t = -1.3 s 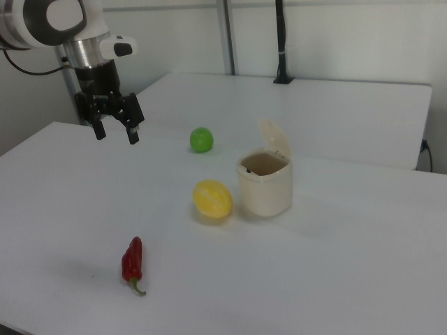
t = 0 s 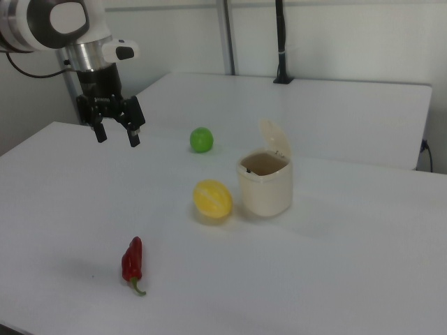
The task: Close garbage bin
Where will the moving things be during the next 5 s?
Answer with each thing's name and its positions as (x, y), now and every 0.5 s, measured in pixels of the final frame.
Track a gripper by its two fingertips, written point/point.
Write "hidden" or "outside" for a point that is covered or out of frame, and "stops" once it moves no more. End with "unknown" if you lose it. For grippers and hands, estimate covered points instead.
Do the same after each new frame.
cream garbage bin lid: (275, 138) (275, 138) (275, 138) (275, 138) (275, 138) (275, 138) (275, 139) (273, 140) (271, 143) (268, 150) (265, 158)
gripper: (137, 145)/(107, 142) (130, 150)/(117, 148) (128, 150)/(128, 150) (180, 137)/(179, 137) (237, 114)/(237, 114) (269, 99)/(269, 98) (283, 109)/(283, 108) (283, 119)/(283, 119) (268, 132)/(267, 132) (257, 153)/(256, 153) (255, 161)/(255, 161)

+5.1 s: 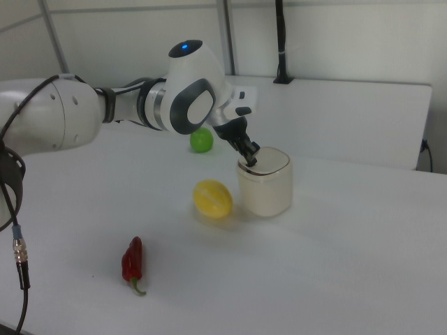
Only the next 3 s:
gripper: (255, 163)/(255, 163) (255, 167)/(255, 167) (255, 168)/(255, 168) (255, 164)/(254, 164) (219, 139)/(219, 139) (146, 136)/(146, 136) (124, 145)/(120, 144)

